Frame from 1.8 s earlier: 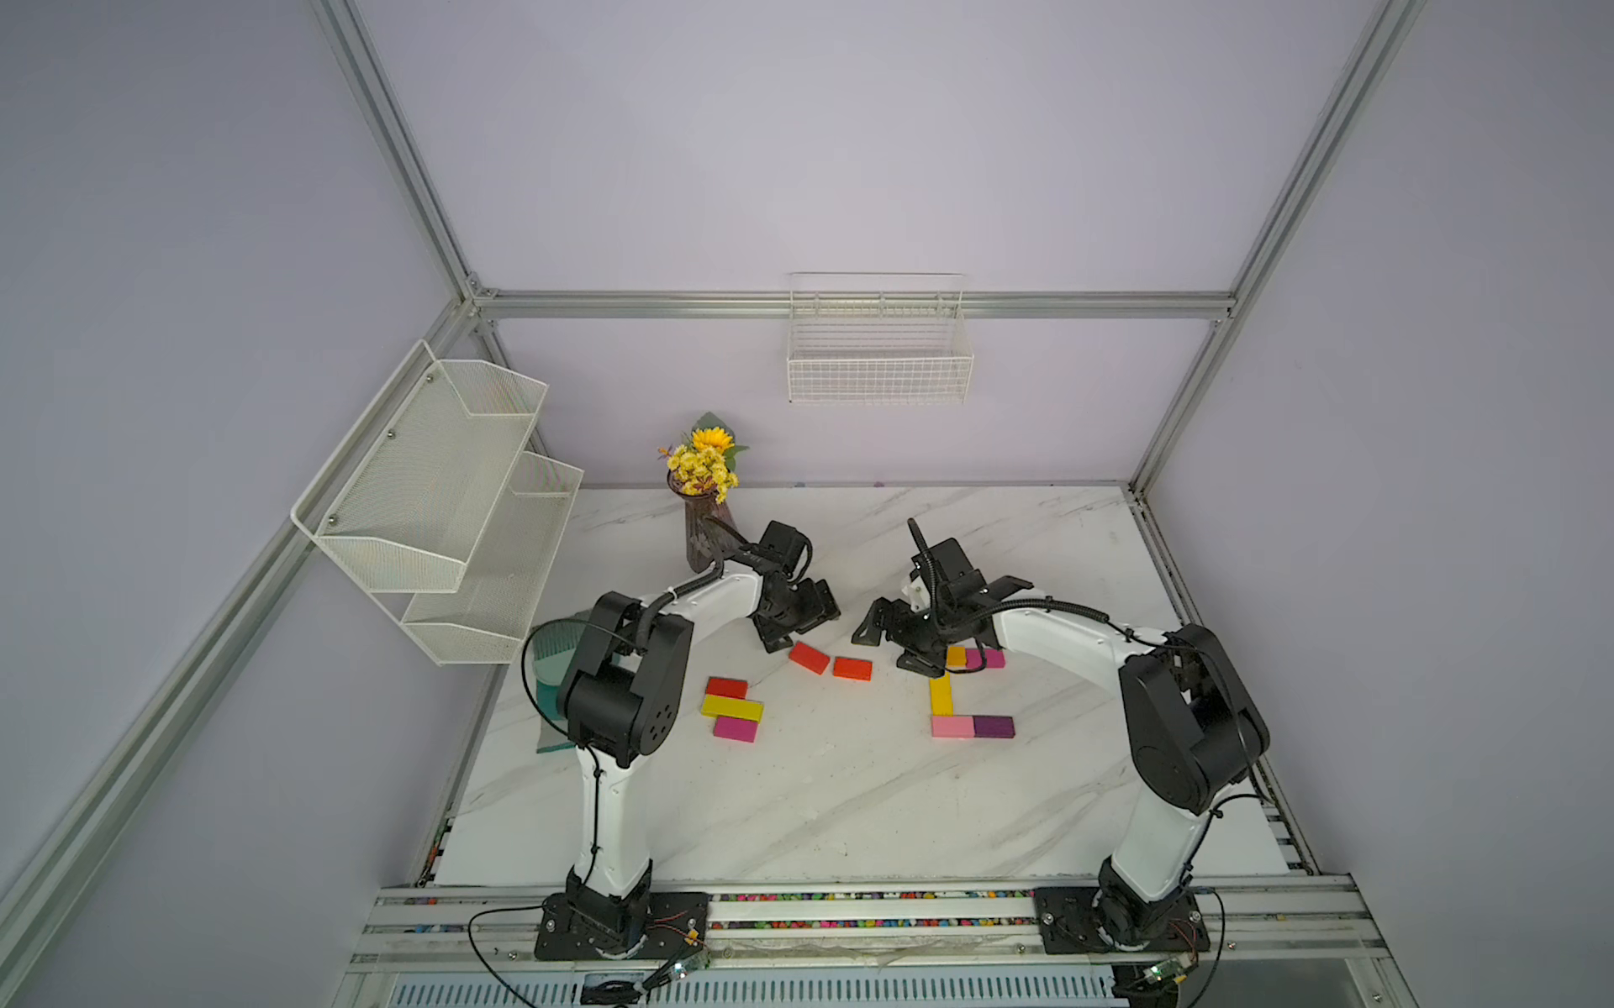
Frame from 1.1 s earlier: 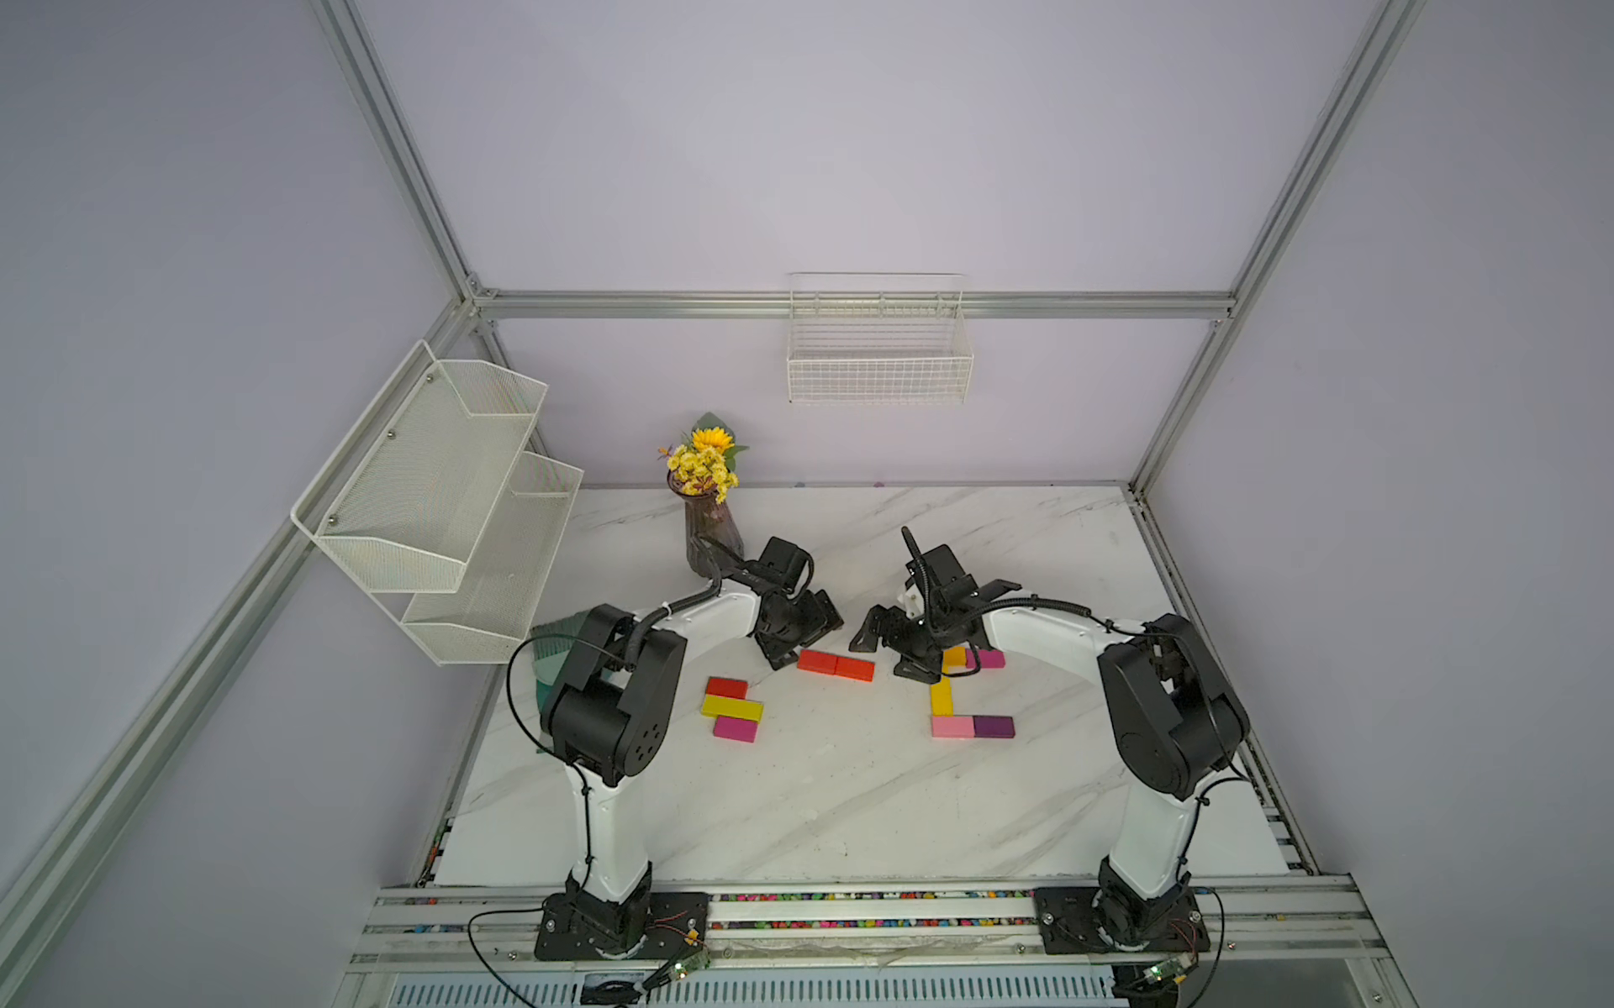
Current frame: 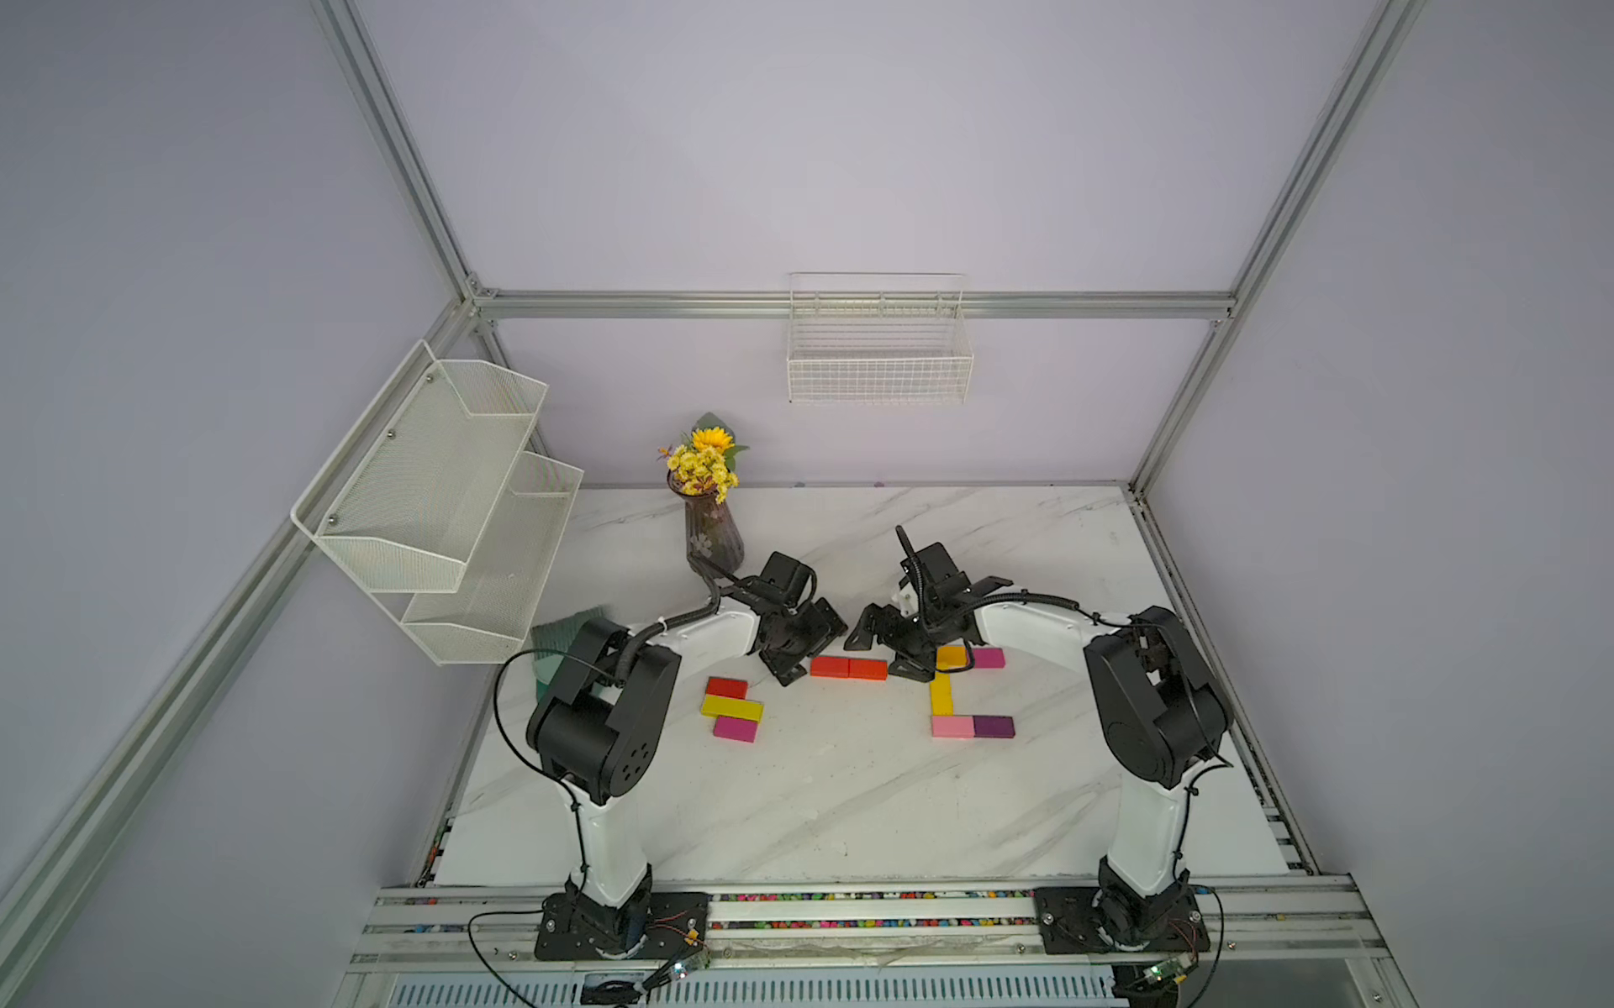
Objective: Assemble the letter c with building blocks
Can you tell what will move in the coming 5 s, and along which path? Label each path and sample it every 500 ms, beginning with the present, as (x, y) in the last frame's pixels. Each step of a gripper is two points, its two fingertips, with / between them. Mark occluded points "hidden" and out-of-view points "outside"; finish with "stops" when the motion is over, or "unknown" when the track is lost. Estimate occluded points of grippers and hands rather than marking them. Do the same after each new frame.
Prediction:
red block: (726, 688) (726, 688) (726, 688) (727, 688) (744, 683) hidden (767, 660) hidden hidden hidden hidden
long yellow block: (731, 708) (731, 708) (731, 708) (733, 708) (755, 711) (774, 721) (774, 721) (772, 723) (776, 721) (772, 721) (791, 727)
robot's left gripper: (807, 668)/(844, 631) (729, 672)/(772, 628) (687, 729)/(728, 682) (696, 696)/(739, 657) (733, 691)/(775, 656) (771, 679)/(813, 643) (690, 664)/(723, 612) (667, 700)/(700, 644) (673, 693)/(706, 638) stops
robot's right gripper: (845, 646)/(887, 670) (828, 634)/(869, 656) (808, 650)/(851, 669) (811, 650)/(855, 668) (811, 650)/(855, 668) (818, 651)/(861, 667) (781, 704)/(828, 708) (746, 734)/(784, 732) (761, 733)/(797, 733) (752, 725)/(784, 726) (783, 728)/(801, 729)

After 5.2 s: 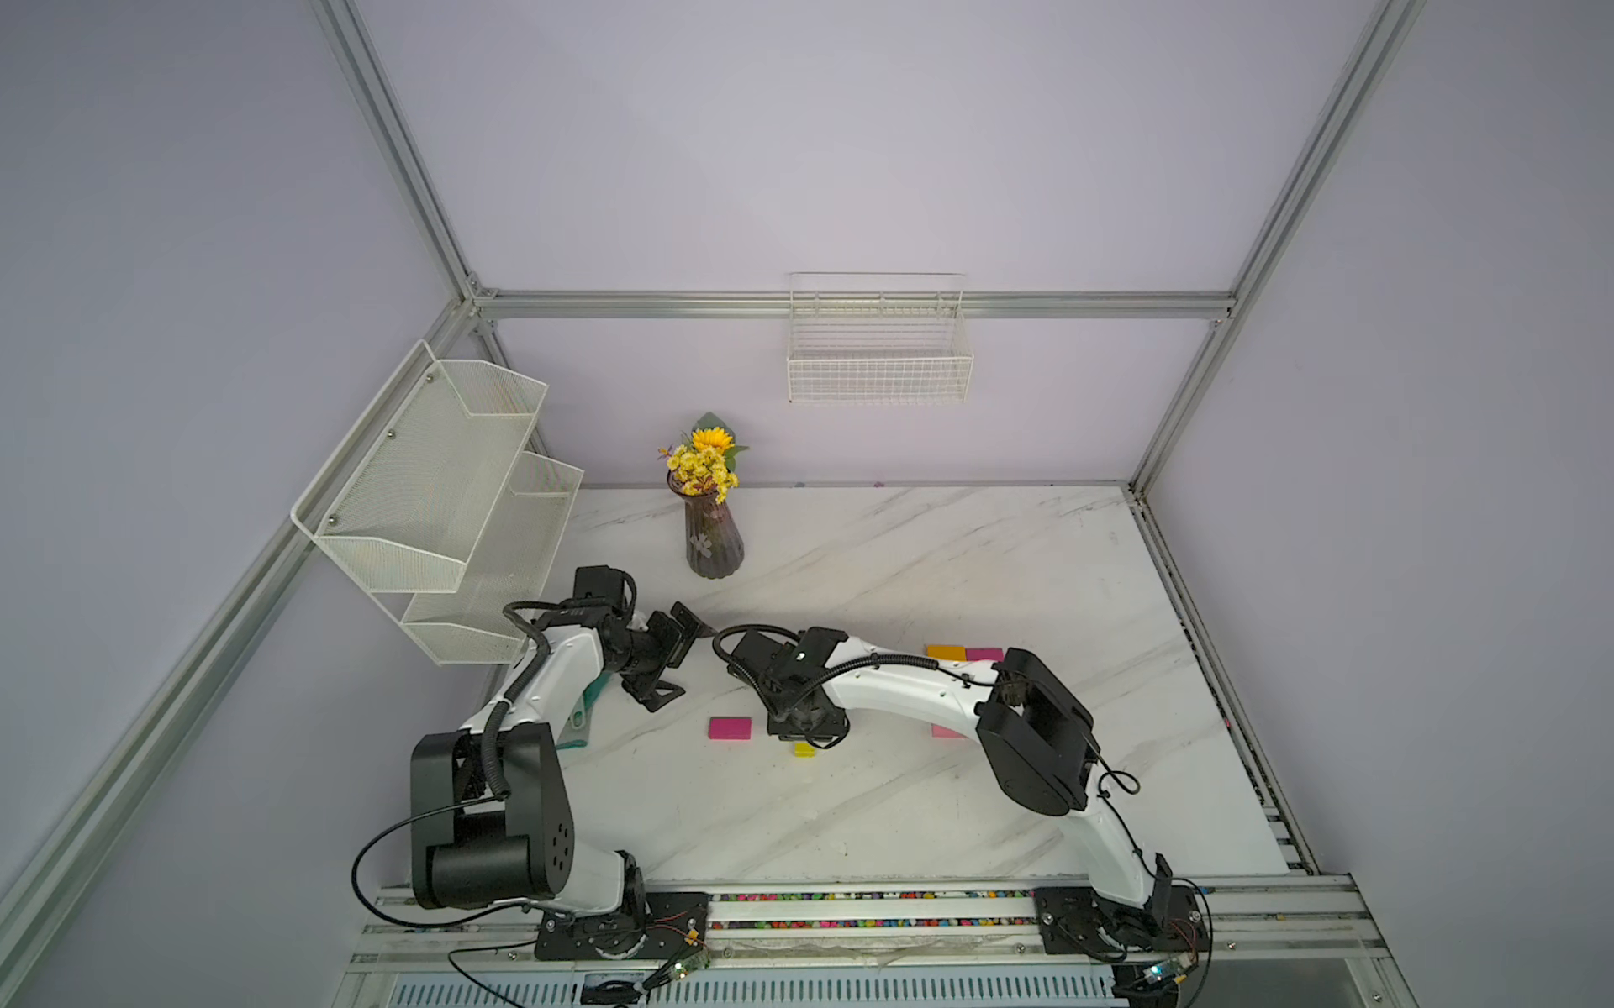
robot's left gripper: (685, 687)/(716, 634) (694, 695)/(727, 642) (706, 694)/(741, 643) (733, 707)/(769, 654) (797, 751)/(827, 694) (832, 746)/(854, 687) (823, 749)/(846, 690) (823, 747)/(846, 688) (823, 739)/(843, 680) stops
robot's right gripper: (796, 727)/(814, 728) (811, 718)/(829, 720) (808, 714)/(835, 717) (803, 682)/(850, 691) (869, 665)/(921, 681) (880, 677)/(930, 694) (878, 675)/(928, 693) (876, 677)/(925, 695) (872, 679)/(920, 699) (870, 683)/(916, 702) (866, 690)/(910, 713)

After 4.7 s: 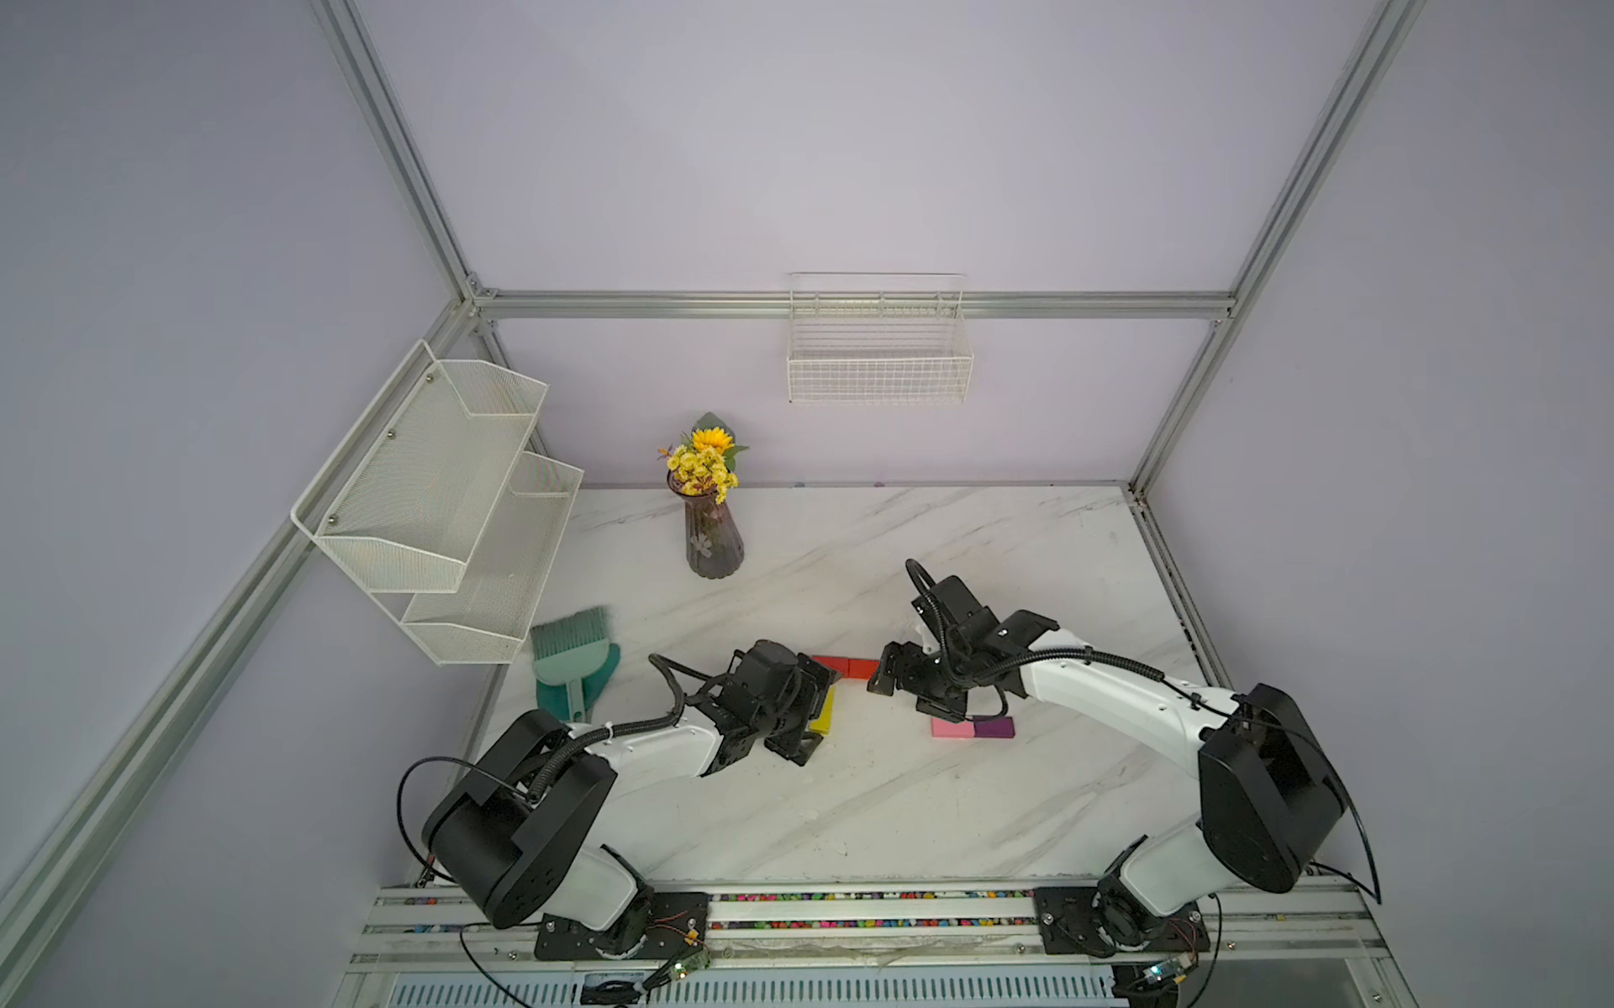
robot's left gripper: (820, 734)/(840, 675) (805, 719)/(823, 660) (733, 700)/(756, 641) (722, 710)/(748, 652) (725, 711)/(751, 653) (724, 712)/(750, 654) (725, 711)/(751, 653) (723, 711)/(749, 653) (725, 683)/(760, 632) (747, 643)/(799, 628) (738, 660)/(782, 659)
robot's right gripper: (869, 686)/(915, 707) (862, 689)/(903, 714) (826, 693)/(865, 719) (801, 678)/(838, 705) (796, 674)/(831, 703) (794, 673)/(829, 701) (793, 698)/(830, 726) (791, 702)/(828, 730) (798, 693)/(834, 721) (812, 663)/(851, 689) (840, 668)/(879, 695)

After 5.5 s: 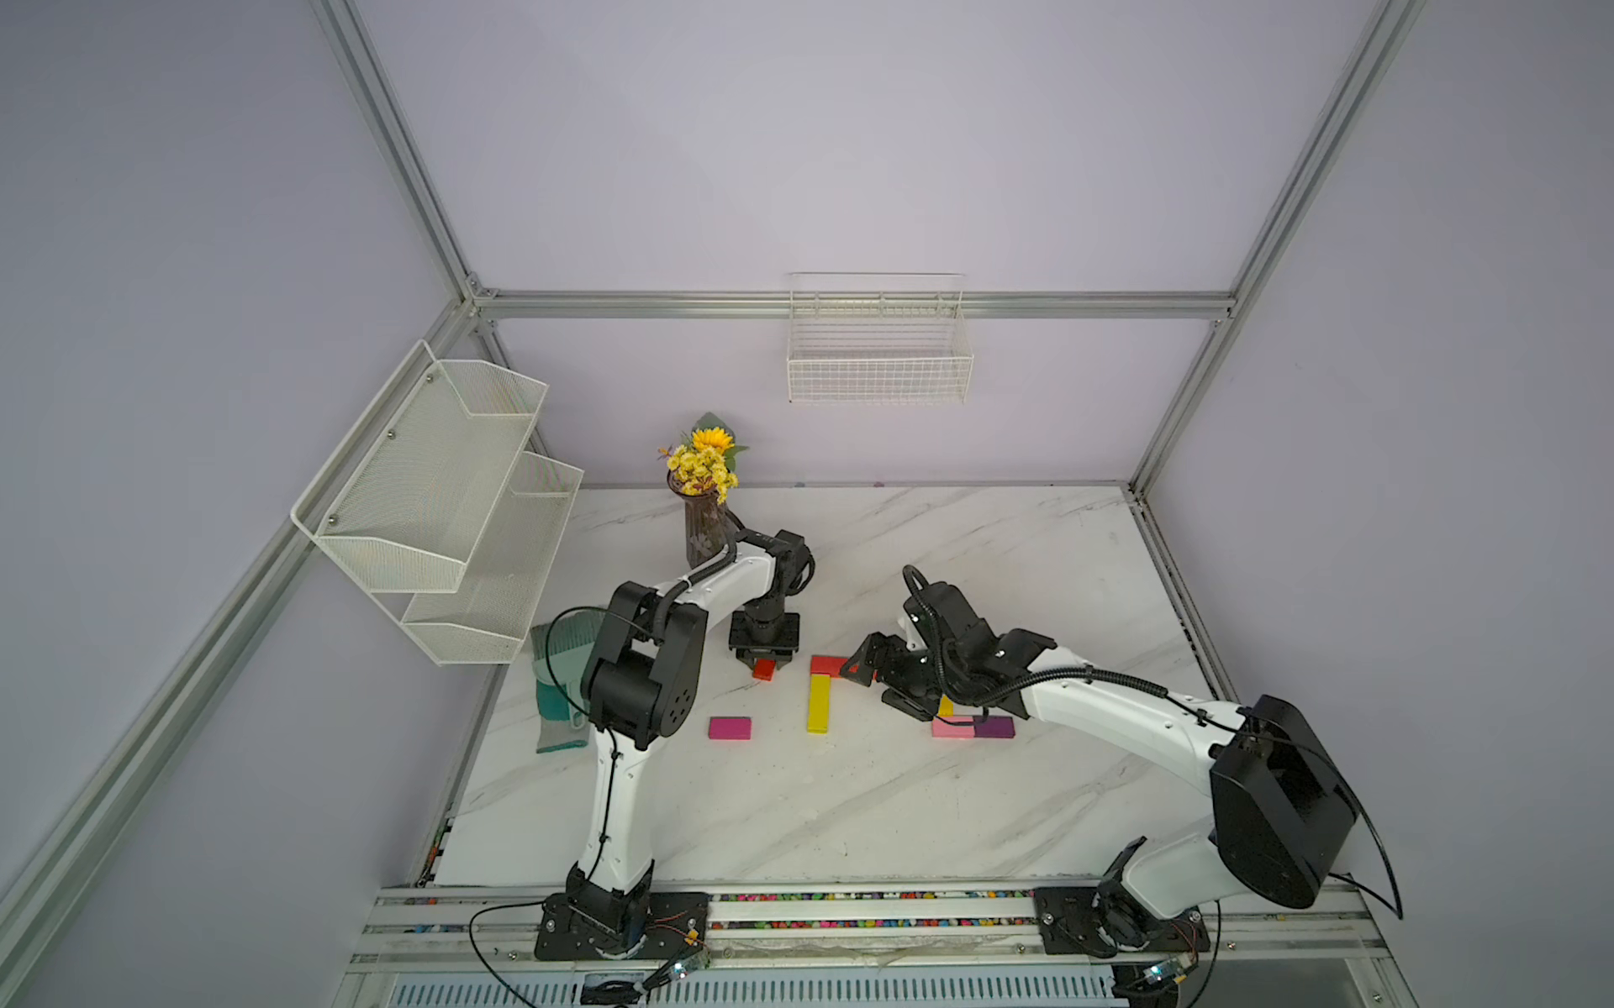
red block: (767, 660) (767, 666) (794, 715) (829, 763) (840, 772) (840, 771) (840, 771) (840, 771) hidden hidden hidden
robot's left gripper: (756, 666)/(780, 667) (757, 667)/(774, 665) (778, 732)/(793, 721) (835, 784)/(846, 769) (842, 790)/(860, 755) (824, 758)/(846, 706) (719, 724)/(761, 674) (711, 739)/(765, 696) (714, 747)/(767, 705) (717, 744)/(768, 701) (713, 729)/(762, 683)
robot's right gripper: (842, 672)/(881, 698) (844, 672)/(884, 697) (865, 661)/(904, 687) (871, 655)/(909, 682) (876, 660)/(915, 686) (870, 667)/(909, 692) (826, 752)/(873, 774) (813, 766)/(858, 792) (802, 758)/(845, 784) (799, 754)/(844, 781) (783, 767)/(829, 792)

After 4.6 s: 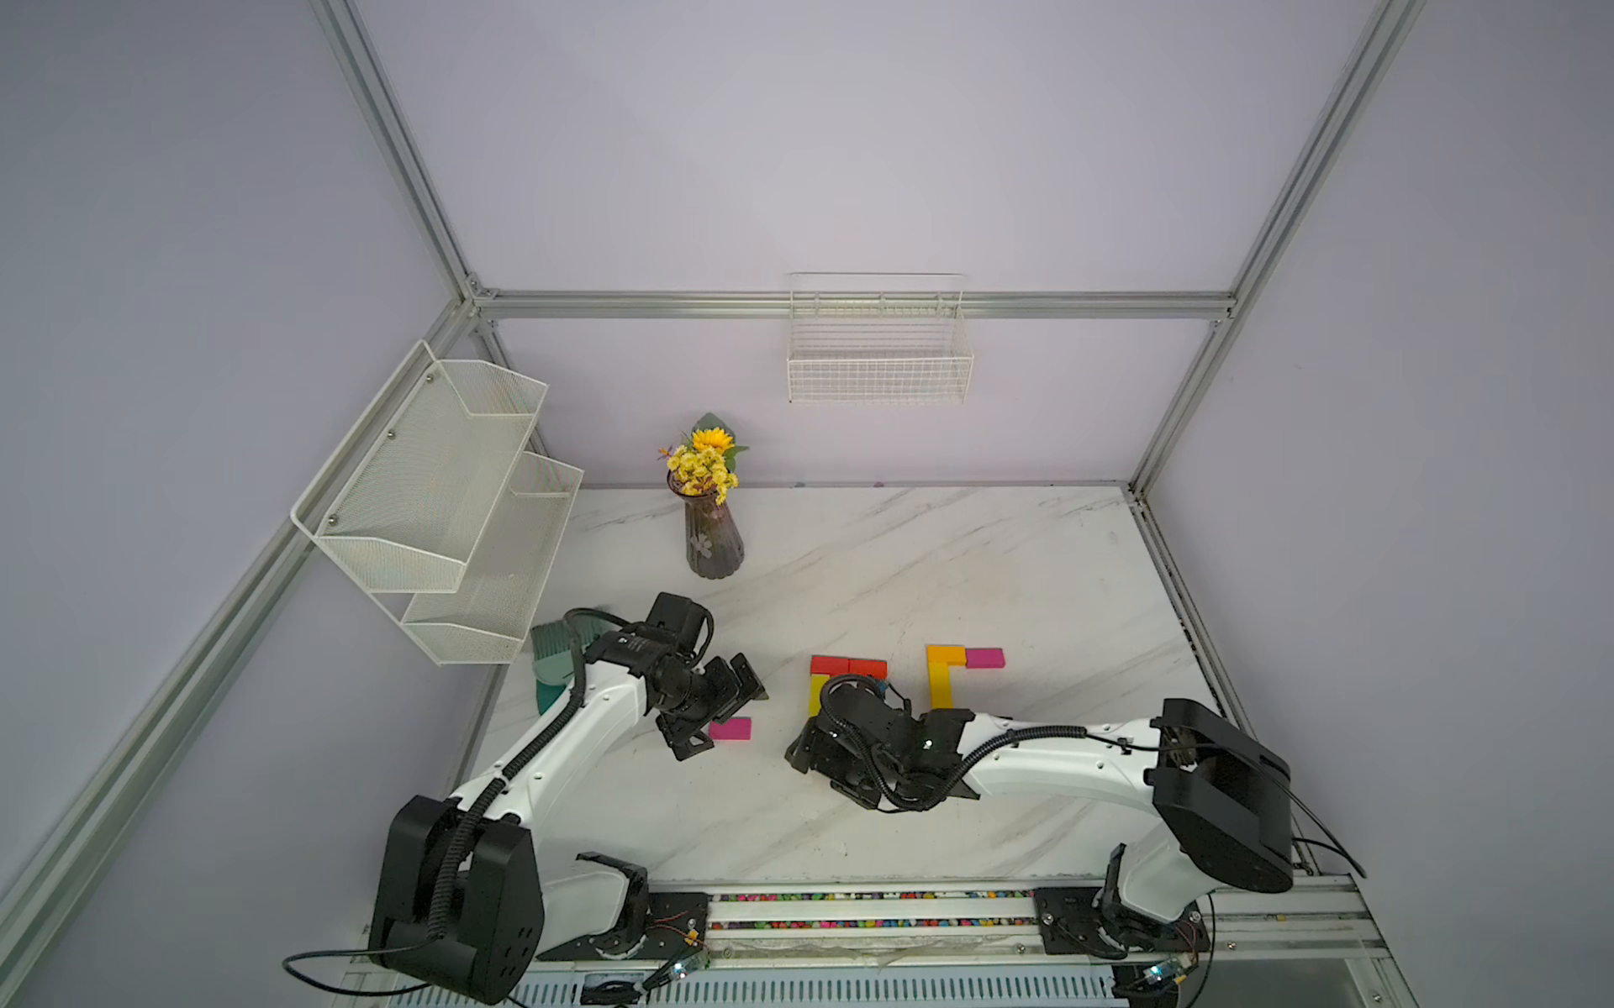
robot's right gripper: (788, 754)/(833, 780) (784, 767)/(829, 792) (788, 758)/(832, 784) (785, 755)/(830, 781) (783, 748)/(827, 774) (784, 743)/(827, 769) (780, 741)/(823, 767) (816, 706)/(855, 737) (819, 720)/(860, 749) (805, 716)/(846, 744) (792, 746)/(836, 772)

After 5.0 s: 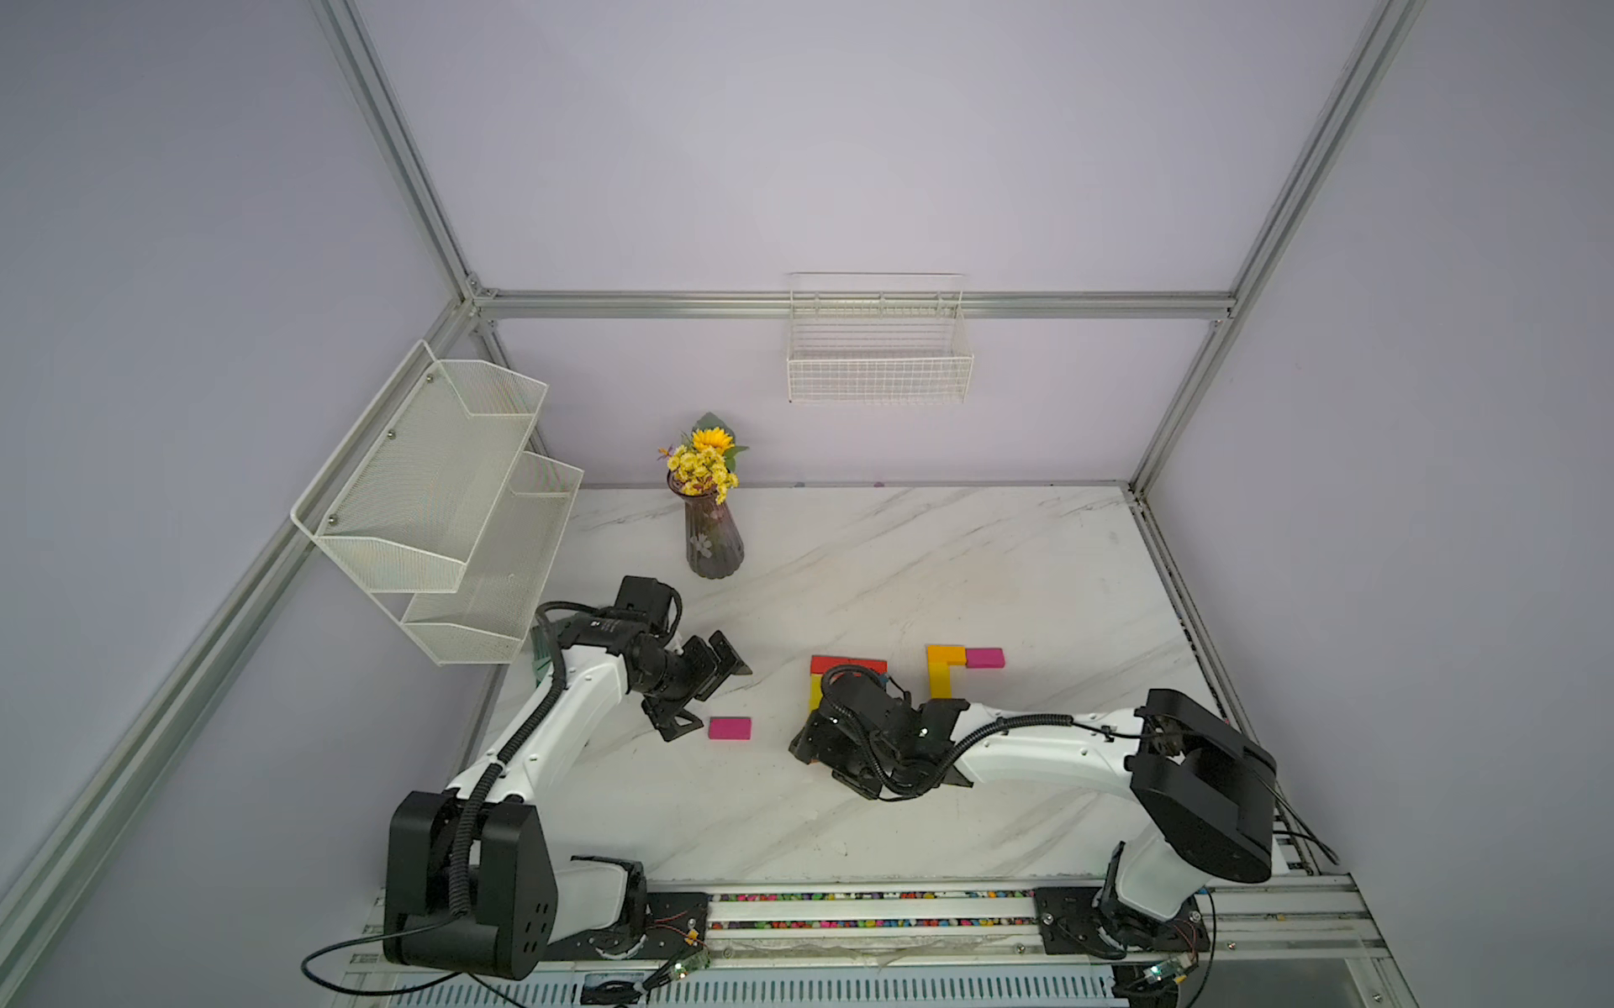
robot's left gripper: (705, 721)/(750, 672) (698, 715)/(742, 666) (698, 715)/(742, 666) (698, 715)/(742, 667) (698, 716)/(743, 667) (701, 714)/(744, 665) (701, 713)/(744, 664) (701, 713)/(744, 664) (699, 714)/(743, 666) (687, 722)/(739, 681) (690, 744)/(751, 720)
robot's right gripper: (792, 746)/(836, 772) (767, 755)/(809, 782) (771, 741)/(809, 773) (774, 737)/(811, 769) (778, 729)/(814, 762) (785, 738)/(821, 770) (790, 735)/(826, 768) (788, 727)/(822, 760) (783, 726)/(818, 759) (790, 721)/(824, 754) (841, 686)/(873, 722)

